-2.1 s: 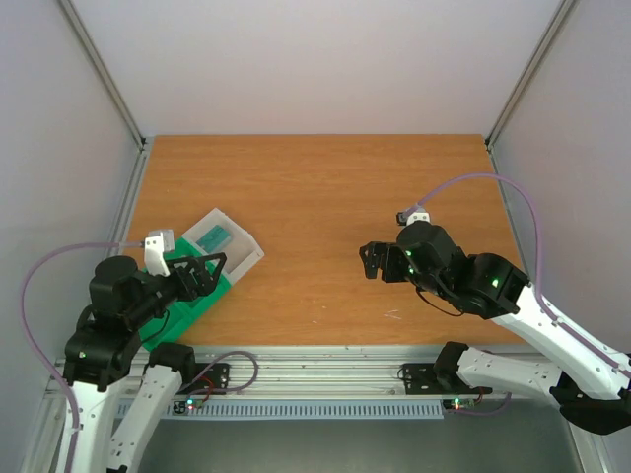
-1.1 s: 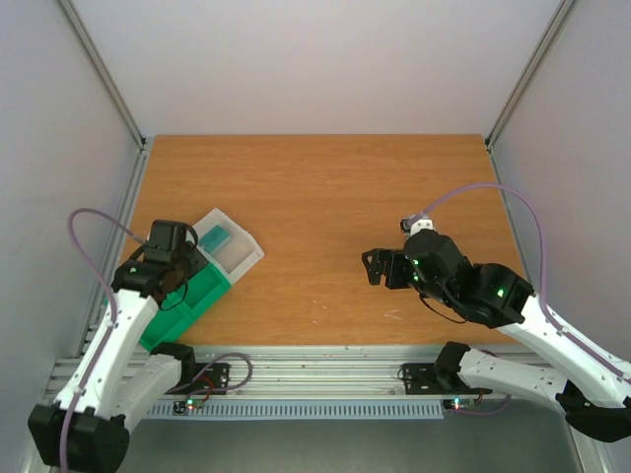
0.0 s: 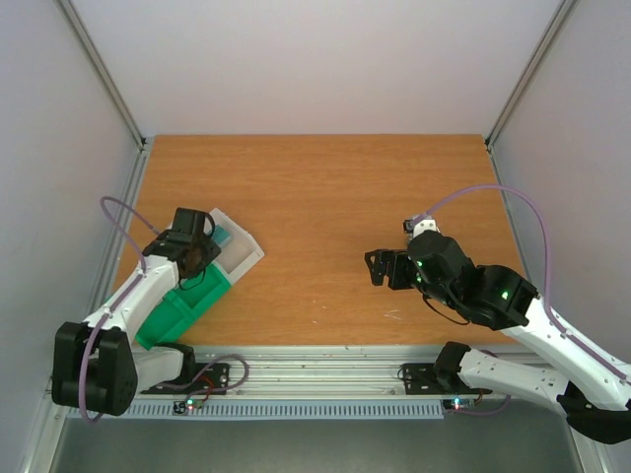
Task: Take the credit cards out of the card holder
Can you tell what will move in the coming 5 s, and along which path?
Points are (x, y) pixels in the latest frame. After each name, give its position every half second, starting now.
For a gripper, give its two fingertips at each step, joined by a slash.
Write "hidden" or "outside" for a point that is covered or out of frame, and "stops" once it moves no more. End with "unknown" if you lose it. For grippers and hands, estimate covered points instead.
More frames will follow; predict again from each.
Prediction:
green and white compartment tray: (183, 279) (191, 268) (199, 256) (211, 245) (219, 237) (225, 233) stops
blue card holder: hidden hidden (430, 244) hidden hidden hidden (430, 245) (430, 246) (431, 247) (428, 252) (392, 266)
robot's left gripper: (202, 260)/(214, 248) (208, 256)/(215, 249) (221, 239)/(227, 233) (244, 220)/(250, 215) (234, 220)/(258, 201) (216, 230)/(249, 225) (208, 252)/(242, 255) (209, 253)/(242, 256) (206, 253)/(239, 256) stops
robot's right gripper: (366, 265)/(403, 247) (368, 265)/(405, 247) (369, 265)/(407, 247) (370, 265)/(409, 248) (372, 250)/(411, 235) (399, 238)/(423, 232) (409, 248)/(427, 244) (402, 240)/(421, 236) (412, 241)/(420, 239) (410, 250)/(410, 250) (370, 267)/(370, 267)

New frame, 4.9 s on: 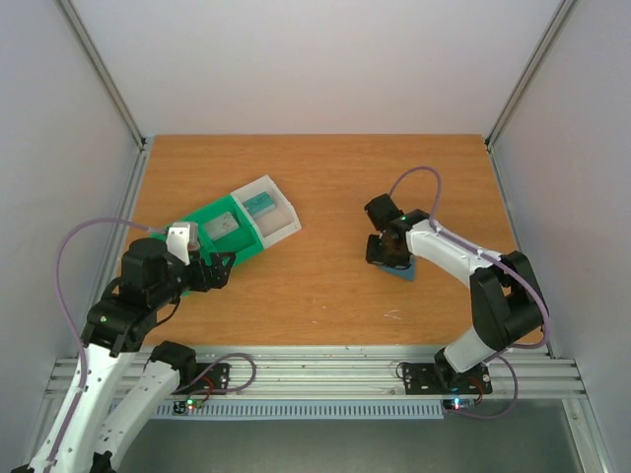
blue card holder: (397, 263) (358, 288) (358, 288) (358, 289) (354, 298) (345, 306) (344, 306) (344, 306) (344, 306) (343, 302) (335, 295)
robot's left gripper: (202, 254)/(236, 257) (204, 255)/(237, 256) (223, 264)/(249, 261) (235, 275)/(257, 270) (236, 274)/(258, 269) (236, 273)/(258, 269) (235, 273)/(257, 268) (234, 272)/(256, 268) (234, 272)/(256, 268) (234, 273)/(256, 268) (240, 275)/(258, 269)
robot's right gripper: (379, 260)/(379, 260) (336, 285)/(341, 284) (356, 268)/(369, 264) (357, 271)/(371, 267) (355, 292)/(368, 289) (351, 311)/(362, 306) (347, 302)/(354, 297) (344, 307)/(352, 302) (345, 307)/(351, 302) (348, 301)/(348, 301) (342, 293)/(342, 293)

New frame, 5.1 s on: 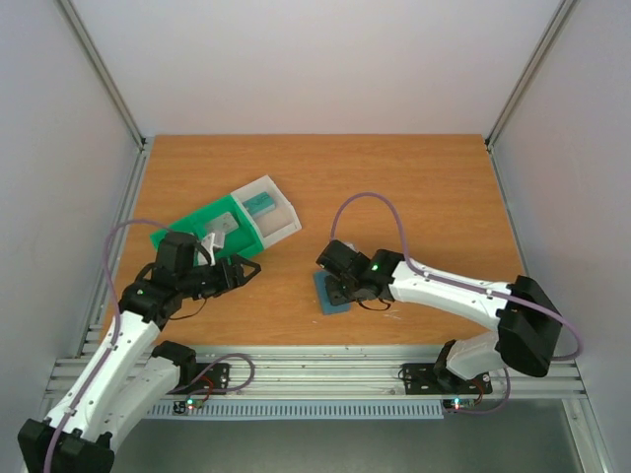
blue card holder: (332, 293) (304, 291) (290, 294) (291, 295) (299, 293) (299, 292) (293, 291) (293, 295) (294, 300) (308, 303) (308, 303)
robot's left gripper: (245, 276)/(261, 269) (263, 276)/(275, 266) (273, 273)/(281, 265) (277, 272)/(277, 272) (278, 276)/(278, 276) (274, 276)/(284, 266) (280, 275)/(283, 272) (282, 277)/(283, 277) (282, 281)/(283, 281) (275, 288)/(287, 280) (272, 288)/(285, 280)
robot's right gripper: (337, 290)/(337, 290) (310, 288)/(310, 288) (296, 293)/(296, 293) (296, 293)/(296, 293) (310, 290)/(310, 290) (308, 290)/(308, 290) (301, 288)/(301, 288) (303, 290)/(303, 290) (313, 292)/(313, 292) (325, 296)/(325, 296) (317, 296)/(317, 296)

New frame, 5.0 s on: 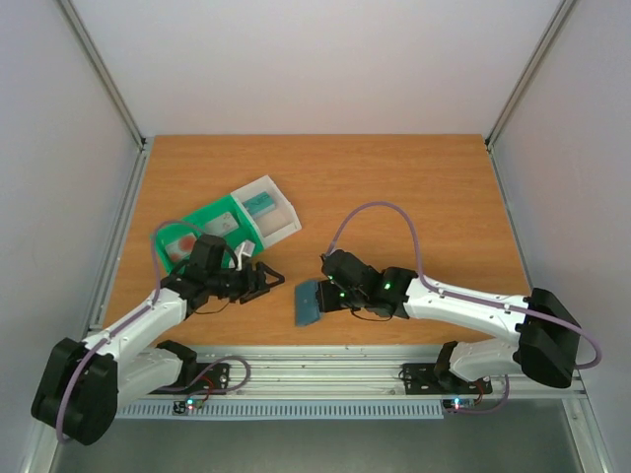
blue card holder: (308, 303) (290, 304) (292, 305) (298, 305) stops
robot's left gripper: (272, 288)/(285, 280) (272, 294)/(284, 287) (274, 299)/(281, 295) (274, 299)/(281, 295) (271, 303)/(282, 296) (273, 303)/(282, 297) (281, 297)/(282, 296) (281, 293)/(281, 293) (279, 295)/(279, 295) stops
robot's right gripper: (317, 296)/(317, 296) (297, 296)/(297, 296) (302, 298)/(302, 298) (331, 301)/(331, 301) (339, 304)/(339, 304) (342, 307)/(342, 307) (341, 307)/(342, 307) (326, 305)/(338, 299) (298, 311)/(315, 301) (283, 314)/(301, 304) (285, 315)/(302, 307)

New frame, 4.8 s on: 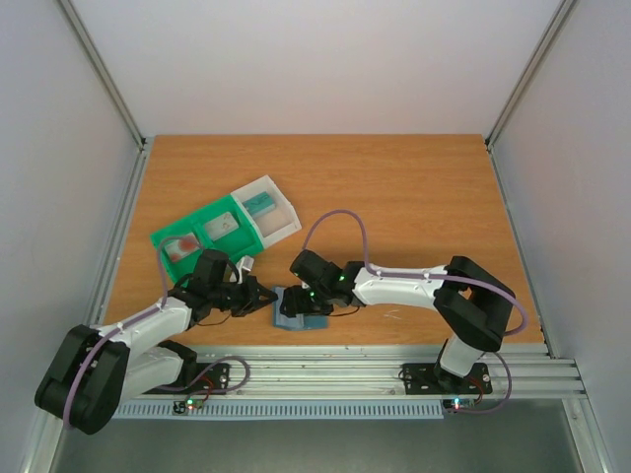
robot's right gripper: (283, 316)/(300, 307) (297, 313)/(311, 305) (311, 303)/(314, 301) (306, 308)/(311, 305) (313, 311)/(316, 309) (293, 312)/(304, 306) (282, 320)/(298, 312) (281, 321)/(298, 312) (283, 320)/(298, 312) (296, 318)/(307, 311) (295, 315)/(299, 313)

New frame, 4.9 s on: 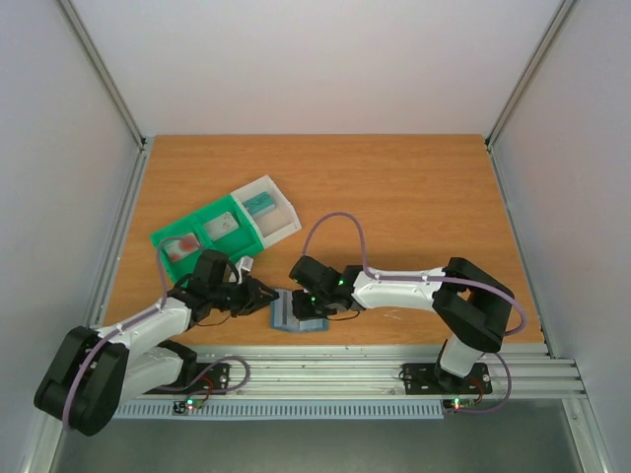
robot's right gripper: (294, 315)/(299, 312) (300, 317)/(301, 316) (298, 316)/(299, 315) (298, 315)/(299, 315) (295, 315)/(305, 309) (280, 314)/(297, 305) (279, 318)/(297, 309) (286, 317)/(301, 309) (313, 314)/(322, 308) (310, 309)/(313, 307) (311, 314)/(313, 313)

